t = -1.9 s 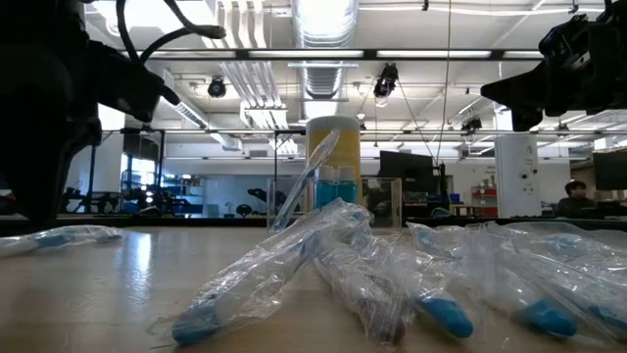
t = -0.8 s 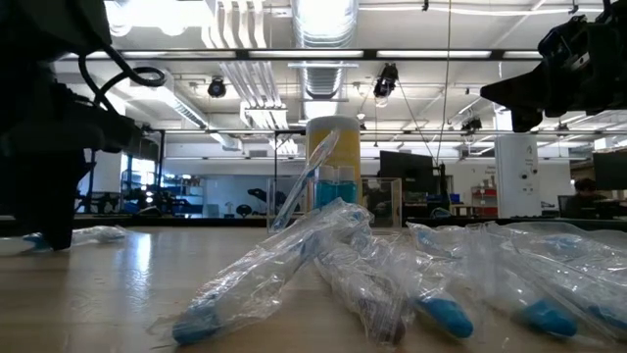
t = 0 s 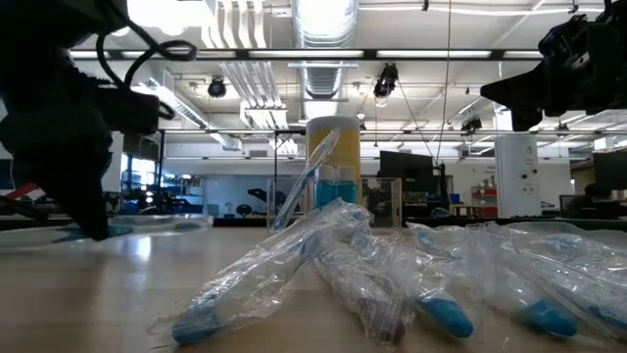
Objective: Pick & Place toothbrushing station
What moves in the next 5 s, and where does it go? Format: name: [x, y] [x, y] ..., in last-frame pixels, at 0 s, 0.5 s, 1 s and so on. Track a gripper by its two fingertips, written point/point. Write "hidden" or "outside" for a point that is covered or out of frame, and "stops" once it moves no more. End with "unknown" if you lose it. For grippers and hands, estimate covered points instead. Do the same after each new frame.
wrapped blue and white toothbrush: [103, 231] [218, 134] [301, 37] [362, 21] [395, 33] [421, 47] [421, 47] [429, 45] [435, 51] [440, 54] [464, 41]
robot's left gripper: [103, 240]/[103, 240] [217, 141]/[216, 140] outside outside [423, 1]/outside [431, 25]/[432, 23] [430, 28]/[431, 27] [419, 35]/[425, 25] outside [202, 38]/[202, 38] [181, 43]/[180, 43]
robot's right gripper: [480, 91]/[480, 91] [482, 89]/[481, 89] [511, 34]/[511, 35] outside/[484, 12] [452, 7]/[431, 27] outside/[420, 17] [433, 3]/[430, 6] [438, 4]/[436, 5] [446, 11]/[445, 12] [445, 15]/[444, 16] [468, 11]/[467, 12]

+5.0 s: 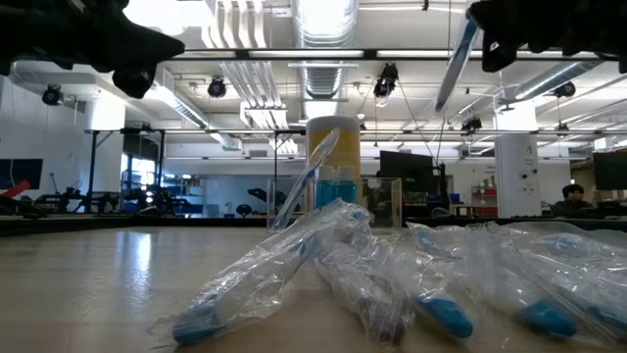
wrapped blue and white toothbrush: [464, 41] [480, 58] [487, 82] [487, 86] [498, 74] [467, 72] [425, 74] [388, 103] [376, 151] [373, 169] [367, 176]
robot's left gripper: [181, 43]/[180, 43] [181, 56]/[180, 54] [175, 79]/[175, 79] [169, 103]/[169, 103] [170, 103]/[169, 102] [170, 103]/[169, 102] [173, 105]/[172, 104] stops
robot's right gripper: [468, 11]/[467, 12] [482, 32]/[481, 33] [483, 68]/[482, 69] [481, 65]/[480, 66] [498, 54]/[497, 54] [492, 81]/[492, 82] [447, 67]/[447, 68] [380, 92]/[380, 93] [368, 132]/[368, 133] [365, 154]/[366, 155] [360, 146]/[367, 154]

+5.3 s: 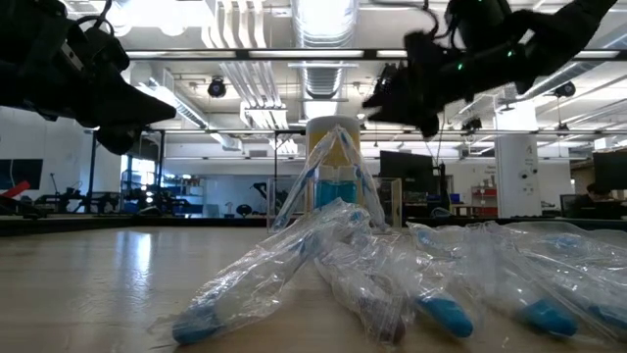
robot's left gripper: [172, 109]/[172, 108] [173, 109]/[173, 109] [174, 109]/[174, 108] [178, 73]/[177, 73] outside outside outside outside outside outside outside
robot's right gripper: [362, 104]/[367, 117] outside [467, 24]/[467, 24] [468, 45]/[468, 45] [465, 59]/[465, 59] [458, 89]/[457, 89] [454, 86]/[454, 87] [454, 87]/[454, 88] [454, 93]/[454, 93] [458, 91]/[458, 91] [452, 96]/[452, 96]

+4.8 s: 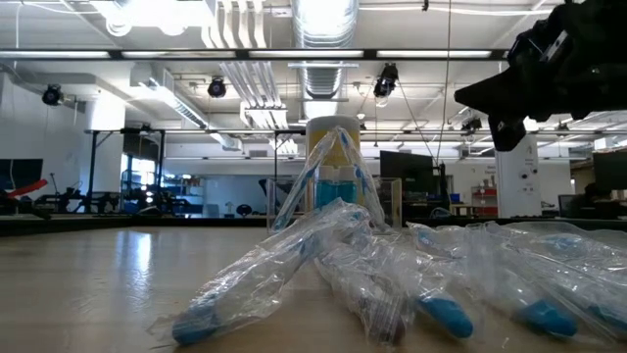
wrapped blue and white toothbrush: [268, 272] [268, 272] [268, 272] [268, 272] [255, 272] [228, 269] stops
robot's left gripper: outside outside [12, 5]/outside [274, 189]/[292, 162] [307, 256]/[337, 258] [297, 215]/[303, 215] [269, 173]/[269, 173] [251, 14]/[251, 14] outside outside [268, 153]/[276, 139]

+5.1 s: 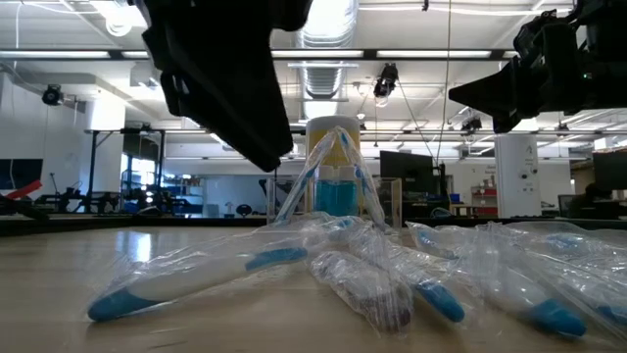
wrapped blue and white toothbrush: [225, 268] [225, 268] [215, 259] [223, 196] [233, 33] [255, 36] [293, 110] [301, 163] [296, 173] stops
robot's left gripper: [275, 165]/[288, 147] [274, 227]/[293, 219] [272, 266]/[281, 271] [242, 216]/[242, 216] [247, 21]/[247, 20] [272, 20]/[272, 19] [311, 113]/[312, 112] [309, 155]/[311, 155] [301, 170]/[303, 169] [291, 154]/[303, 150] [220, 57]/[211, 45]
robot's right gripper: [448, 94]/[448, 94] [448, 94]/[448, 94] [448, 94]/[448, 94] [448, 94]/[448, 94] [448, 94]/[448, 94] [448, 95]/[448, 95] [448, 103]/[448, 103] [451, 118]/[451, 118] [451, 117]/[451, 117] stops

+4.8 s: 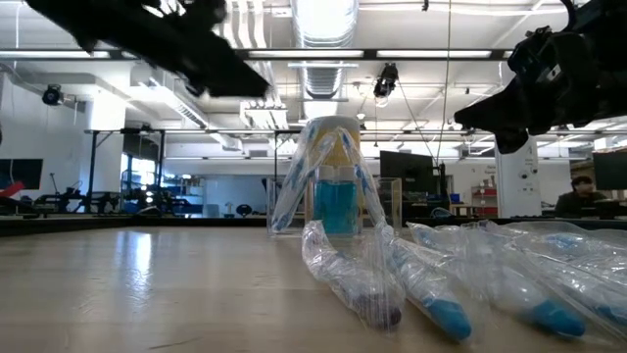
robot's left gripper: [265, 93]/[270, 86] [166, 42]/[165, 41] [148, 79]/[147, 78] [145, 82]/[144, 82] [145, 89]/[144, 89] [145, 88]/[143, 87] [143, 97]/[142, 96] [141, 108]/[140, 107] stops
robot's right gripper: [453, 117]/[453, 117] [458, 107]/[457, 107] [456, 93]/[456, 93] [437, 57]/[437, 57] [484, 41]/[484, 41] [585, 71]/[585, 71] outside [580, 173]/[603, 188] [588, 215]/[622, 235] [597, 267]/[625, 282] [569, 252]/[576, 248]

